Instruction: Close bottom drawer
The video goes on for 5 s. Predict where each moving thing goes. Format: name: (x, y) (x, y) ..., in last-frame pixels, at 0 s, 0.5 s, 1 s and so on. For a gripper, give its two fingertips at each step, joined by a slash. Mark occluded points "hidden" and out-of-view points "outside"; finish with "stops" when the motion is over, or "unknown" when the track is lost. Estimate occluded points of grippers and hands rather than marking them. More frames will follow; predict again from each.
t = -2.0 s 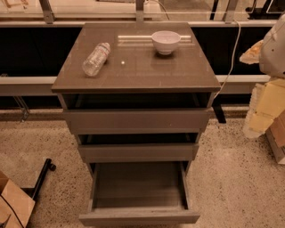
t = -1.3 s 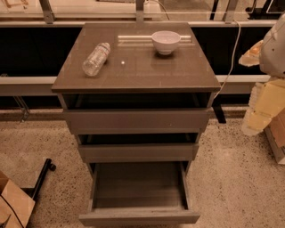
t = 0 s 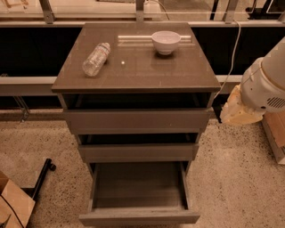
robot gripper with yellow fingers: (222, 115)/(222, 120) (217, 124)/(218, 130) (201, 151)/(202, 157) (196, 163)/(197, 169) (191, 168)/(192, 173) (186, 176)/(187, 181) (183, 187)/(184, 191) (180, 193)/(182, 197) (178, 199)/(180, 204) (176, 207)/(178, 212) (174, 212)/(176, 217)

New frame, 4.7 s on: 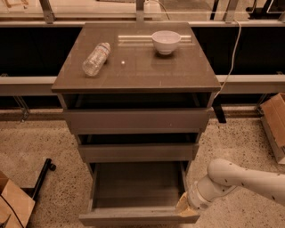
gray bottom drawer: (139, 191) (139, 191) (139, 191) (139, 191) (139, 191) (139, 191) (139, 189) (139, 186) (139, 182) (139, 176) (139, 169)
robot gripper with yellow fingers: (176, 210)/(178, 214) (174, 214)/(175, 218) (172, 216)/(174, 220) (172, 216)/(174, 221) (174, 216)/(176, 220) (171, 221)/(174, 226) (170, 224)/(172, 226) (168, 225)/(171, 226) (163, 222)/(165, 224) (158, 215)/(160, 218) (155, 206)/(157, 210)

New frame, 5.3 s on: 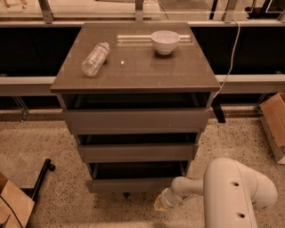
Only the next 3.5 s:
gray bottom drawer: (139, 168) (139, 168) (139, 168) (138, 161) stops
robot gripper with yellow fingers: (155, 206)/(157, 210) (153, 200)/(154, 203) (150, 194)/(152, 198) (151, 191)/(153, 195) (151, 191)/(152, 195) (150, 187)/(152, 200) (150, 183)/(152, 205) (151, 177)/(155, 212)

